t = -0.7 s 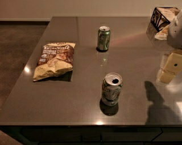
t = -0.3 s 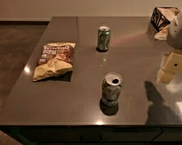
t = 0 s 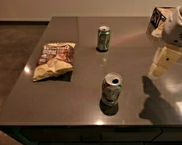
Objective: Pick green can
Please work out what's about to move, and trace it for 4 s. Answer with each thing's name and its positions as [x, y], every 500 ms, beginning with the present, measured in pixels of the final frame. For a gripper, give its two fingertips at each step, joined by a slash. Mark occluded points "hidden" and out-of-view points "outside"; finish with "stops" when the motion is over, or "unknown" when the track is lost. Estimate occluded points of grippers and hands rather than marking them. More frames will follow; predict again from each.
green soda can: [104, 39] [104, 39] [104, 39] [104, 39] [104, 39] [104, 39] [104, 39] [104, 36] [105, 30]
robot gripper: [152, 78]/[152, 34] [134, 67]/[143, 30] [122, 59]/[135, 27] [112, 52]/[127, 24] [102, 46]/[119, 22] [99, 43]/[115, 23] [96, 41]/[111, 25] [98, 37]/[104, 31] [99, 31]/[105, 24]

